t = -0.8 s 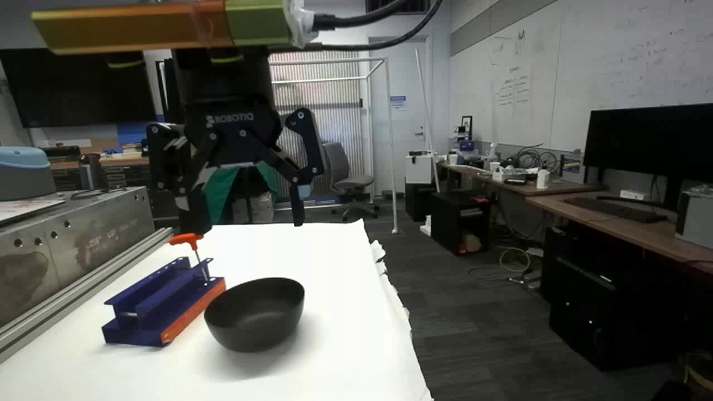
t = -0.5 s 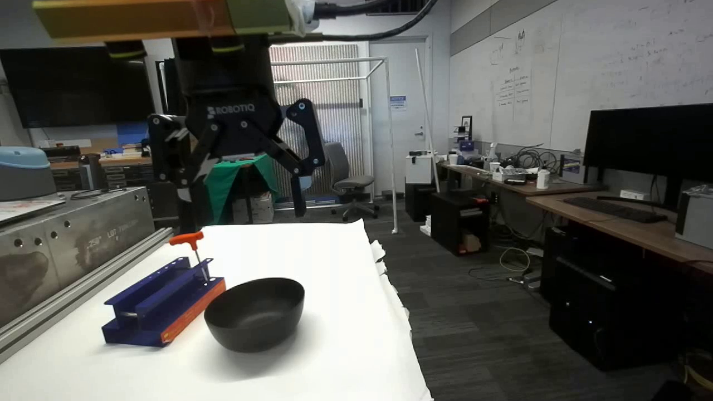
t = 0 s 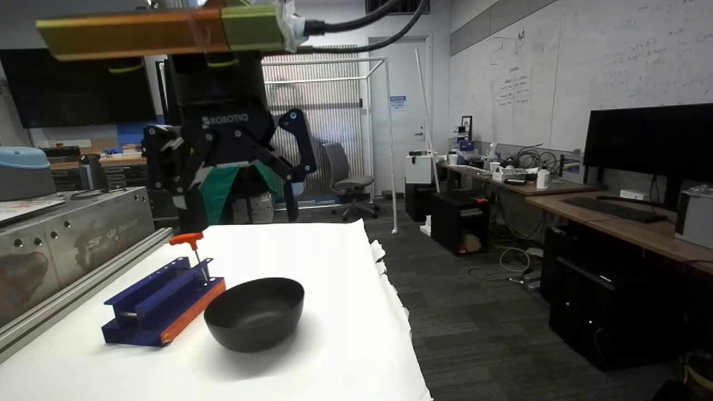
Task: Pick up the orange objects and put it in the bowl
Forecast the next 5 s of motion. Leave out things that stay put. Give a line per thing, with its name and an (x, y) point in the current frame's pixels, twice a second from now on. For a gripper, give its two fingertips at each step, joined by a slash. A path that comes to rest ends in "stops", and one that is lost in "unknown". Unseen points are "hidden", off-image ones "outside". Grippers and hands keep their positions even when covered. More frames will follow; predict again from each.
gripper: (291, 221)/(206, 232) (239, 217)/(177, 233) (234, 214)/(184, 229) (224, 221)/(179, 238) (216, 227)/(175, 246) (217, 229)/(182, 247) (212, 241)/(199, 248) (211, 242)/(201, 248) (217, 230)/(187, 248) (214, 230)/(178, 250) (204, 241)/(189, 250)

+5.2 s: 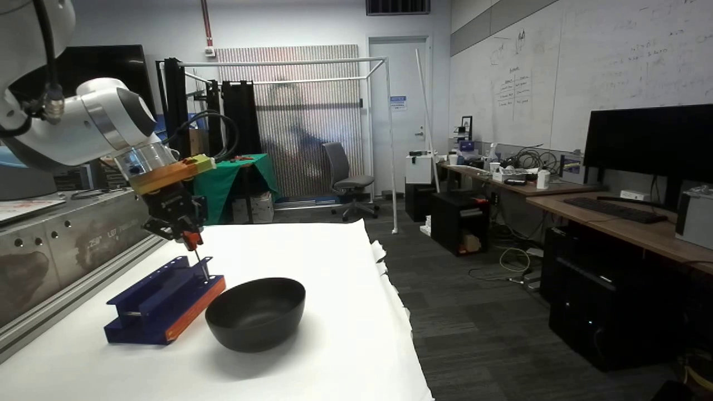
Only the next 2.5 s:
orange T-handle hex key: (197, 253) (199, 243) (205, 197) (251, 226) (260, 275) (244, 290)
gripper: (201, 244)/(193, 249) (202, 234)/(193, 239) (209, 186)/(200, 191) (254, 216)/(245, 222) (261, 262)/(251, 269) (261, 283)/(241, 297)

